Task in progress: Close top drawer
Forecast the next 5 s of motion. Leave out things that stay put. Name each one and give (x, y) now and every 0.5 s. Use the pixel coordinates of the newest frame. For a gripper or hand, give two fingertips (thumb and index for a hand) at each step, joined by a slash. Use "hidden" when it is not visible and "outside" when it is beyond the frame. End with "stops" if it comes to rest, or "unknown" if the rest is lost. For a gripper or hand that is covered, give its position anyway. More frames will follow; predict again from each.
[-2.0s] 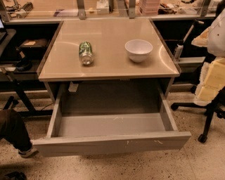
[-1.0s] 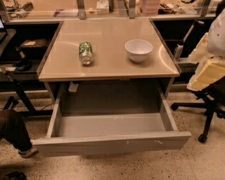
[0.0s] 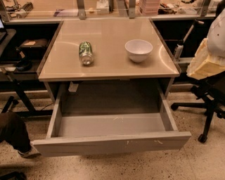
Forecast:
robot gripper with yellow fingers: (188, 71)/(188, 75) (183, 84)/(184, 88) (173, 116)/(174, 120) (167, 133)/(169, 137) (159, 148)/(161, 153) (149, 154)/(150, 159) (141, 152)/(143, 156) (139, 145)/(140, 149) (137, 141)/(139, 145) (137, 139)/(138, 145) (137, 138)/(139, 150)

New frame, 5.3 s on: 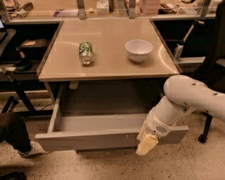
gray wooden drawer: (112, 113) (111, 106) (111, 103) (111, 103) (111, 103) (111, 103) (111, 103) (111, 103) (111, 103) (111, 101) (110, 95)
robot gripper with yellow fingers: (137, 137)/(139, 153) (140, 125)/(142, 160) (139, 127)/(140, 157) (137, 134)/(138, 150) (136, 140)/(138, 143) (131, 130)/(133, 134) (127, 123)/(129, 126) (125, 119)/(127, 123) (125, 119)/(127, 123) (126, 115)/(128, 126) (128, 102)/(130, 138)

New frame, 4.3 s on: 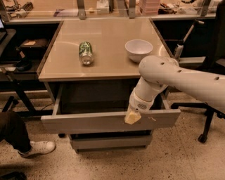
gray wooden drawer: (111, 103) (110, 97) (110, 93) stops
robot gripper with yellow fingers: (125, 119)/(127, 122) (127, 106)/(130, 134) (127, 104)/(130, 137) (127, 108)/(129, 133) (126, 118)/(127, 125) (124, 117)/(126, 121) (121, 111)/(123, 115) (119, 106)/(121, 109) (118, 103)/(120, 106) (118, 102)/(120, 105) (118, 100)/(119, 107)
human hand: outside outside outside outside outside (1, 106)/(3, 108) (1, 100)/(4, 101) (1, 97)/(5, 96) (1, 96)/(5, 90) outside outside

